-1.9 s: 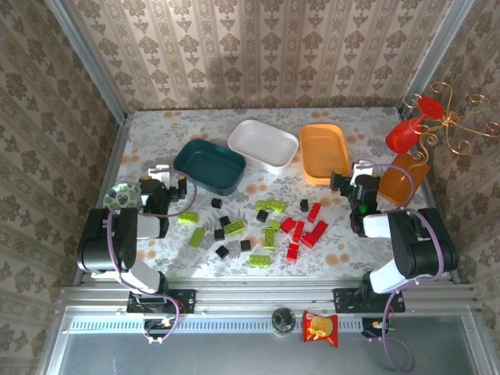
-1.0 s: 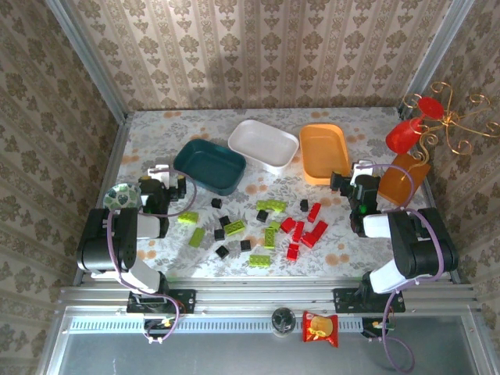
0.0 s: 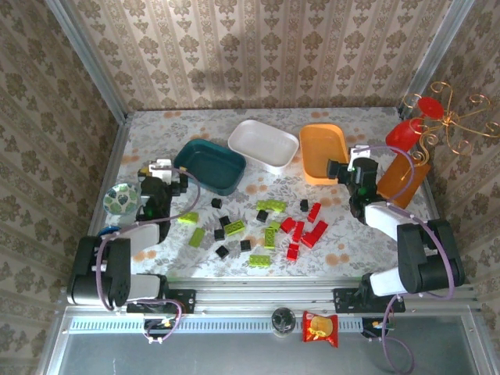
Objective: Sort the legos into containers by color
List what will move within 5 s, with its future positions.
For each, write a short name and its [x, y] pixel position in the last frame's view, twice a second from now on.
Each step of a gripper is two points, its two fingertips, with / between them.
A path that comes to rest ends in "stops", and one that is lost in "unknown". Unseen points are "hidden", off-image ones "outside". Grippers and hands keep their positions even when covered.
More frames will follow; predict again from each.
black lego brick: [304, 205] [304, 205] [304, 205] [304, 205] [304, 205] [304, 205] [304, 205] [303, 205] [300, 201] hidden [268, 155]
robot's left gripper: [150, 168]/[179, 169] [131, 172]/[155, 157] [143, 171]/[157, 155] [184, 174]/[205, 168] [190, 185]/[207, 181] [192, 187]/[210, 183] [193, 187]/[212, 184] [193, 187]/[212, 184] [192, 188]/[212, 184] [191, 198]/[213, 194] [194, 217]/[215, 213]
robot's right gripper: [335, 161]/[363, 162] [324, 151]/[353, 158] [309, 175]/[335, 184] [300, 200]/[317, 202] [299, 201]/[310, 201] [299, 202]/[309, 202] [301, 200]/[316, 199] [300, 204]/[310, 203] [296, 200]/[302, 200] [273, 141]/[278, 141] [266, 144]/[279, 145]

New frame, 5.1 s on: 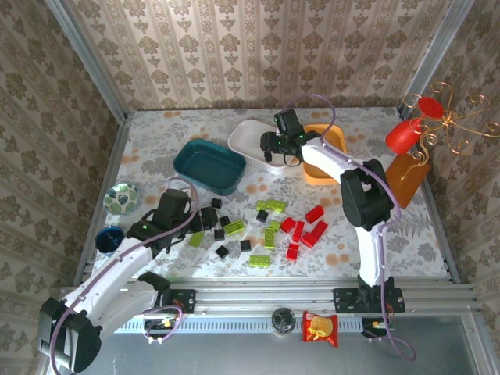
black lego brick: [216, 203] [216, 203] hidden hidden hidden hidden hidden [255, 153] stops
robot's left gripper: [194, 219]/[213, 215] [198, 219]/[219, 216] [206, 203]/[223, 204] [208, 201]/[222, 202] [217, 203]/[224, 204] [244, 142]/[252, 143] [250, 139]/[265, 140] [241, 127]/[267, 131] [208, 189]/[235, 195] [194, 197]/[222, 199] [189, 204]/[216, 205]
robot's right gripper: [266, 142]/[279, 144] [278, 157]/[293, 159] [283, 159]/[299, 161] [284, 158]/[299, 160] [286, 160]/[301, 162] [299, 170]/[316, 172] [304, 182]/[322, 185] [310, 206]/[328, 211] [312, 212]/[326, 218] [318, 200]/[325, 203] [319, 147]/[327, 150]

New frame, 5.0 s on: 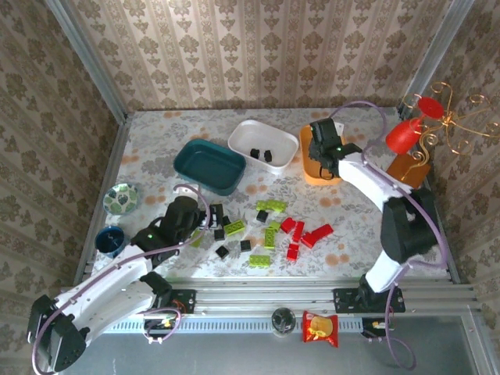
long green lego brick: hidden hidden hidden hidden hidden hidden [191, 214] hidden hidden [204, 168] [204, 168]
robot's left gripper: [189, 204]/[216, 205] [180, 211]/[207, 209] [177, 219]/[200, 210] [180, 223]/[197, 216] [180, 223]/[197, 218] [182, 217]/[198, 214] [190, 207]/[198, 206] [193, 161]/[201, 160] [195, 157]/[210, 154] [199, 148]/[225, 144] [191, 187]/[218, 184]
robot's right gripper: [320, 147]/[327, 150] [319, 155]/[335, 159] [313, 153]/[330, 157] [315, 149]/[333, 154] [314, 152]/[332, 157] [313, 151]/[331, 156] [313, 151]/[330, 156] [312, 153]/[329, 158] [309, 171]/[328, 175] [285, 208]/[306, 205] [275, 211]/[295, 203]

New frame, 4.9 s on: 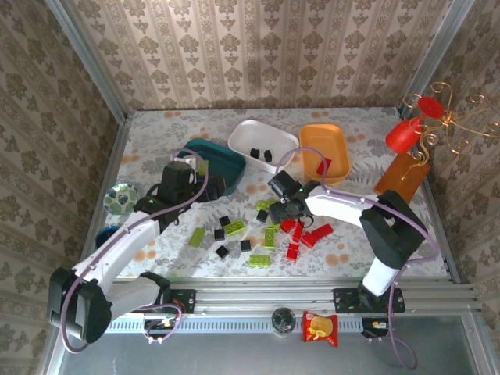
long green lego brick: [276, 205] hidden hidden hidden hidden [220, 173] stops
long green lego brick: [197, 237] [197, 237] [197, 237] hidden hidden hidden hidden hidden hidden hidden [198, 172]
robot's left gripper: [193, 185]/[219, 182] [187, 191]/[213, 187] [186, 193]/[212, 189] [176, 207]/[201, 199] [184, 221]/[207, 215] [190, 238]/[210, 237] [186, 236]/[202, 234] [195, 235]/[204, 234] [198, 213]/[201, 212] [206, 161]/[209, 161] [203, 153]/[223, 150]
robot's right gripper: [278, 215]/[298, 208] [274, 202]/[290, 195] [276, 200]/[283, 197] [232, 157]/[239, 154] [211, 160]/[226, 156] [230, 154]/[247, 152] [237, 158]/[254, 156] [243, 152]/[260, 151] [250, 161]/[267, 160] [268, 173]/[286, 172] [282, 192]/[301, 191]

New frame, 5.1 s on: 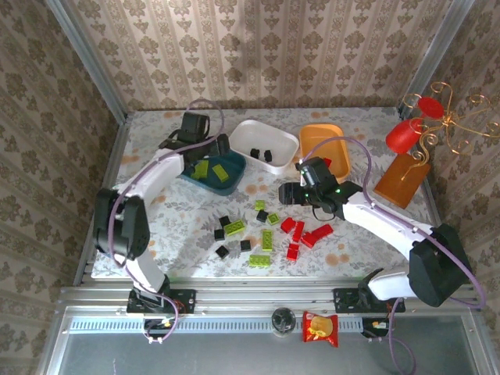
short red lego brick: [287, 225] [287, 225] hidden hidden hidden hidden [313, 162] hidden hidden hidden [309, 159]
robot's left gripper: [201, 148]/[224, 144] [203, 174]/[230, 174] [194, 194]/[221, 192] [192, 194]/[217, 191] [190, 197]/[215, 193] [191, 200]/[216, 196] [202, 211]/[224, 210] [216, 219]/[234, 219] [217, 219]/[226, 220] [226, 190]/[233, 191] [250, 133]/[257, 134]
robot's right gripper: [283, 193]/[302, 193] [292, 220]/[311, 219] [279, 220]/[297, 213] [284, 226]/[293, 221] [297, 188]/[308, 186] [314, 151]/[324, 151] [311, 153]/[330, 154] [303, 159]/[323, 160] [303, 154]/[324, 155] [305, 162]/[325, 163] [306, 170]/[326, 172]

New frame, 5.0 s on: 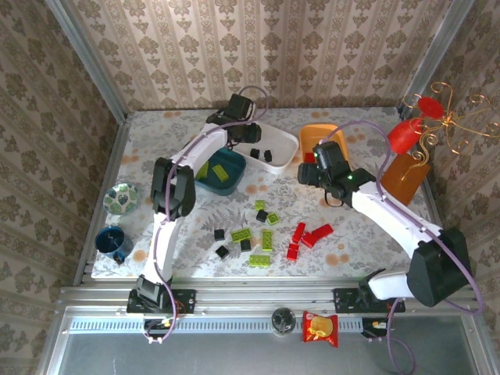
small green lego brick: [259, 205] [259, 205] hidden hidden hidden [214, 180] [211, 180] [207, 179] [205, 179] hidden [205, 179]
robot's left gripper: [250, 135]/[257, 135] [239, 125]/[264, 125] [207, 169]/[232, 169] [184, 199]/[210, 197] [181, 208]/[207, 205] [186, 215]/[210, 212] [200, 226]/[220, 224] [210, 234]/[228, 233] [214, 233]/[222, 234] [228, 188]/[236, 189] [259, 137]/[266, 138]
robot's right gripper: [304, 172]/[325, 173] [269, 205]/[288, 201] [253, 205]/[271, 203] [256, 206]/[267, 204] [233, 182]/[240, 181] [208, 170]/[221, 166] [219, 170]/[236, 165] [252, 189]/[269, 185] [261, 180]/[278, 177] [282, 183]/[300, 184] [288, 194]/[306, 195]

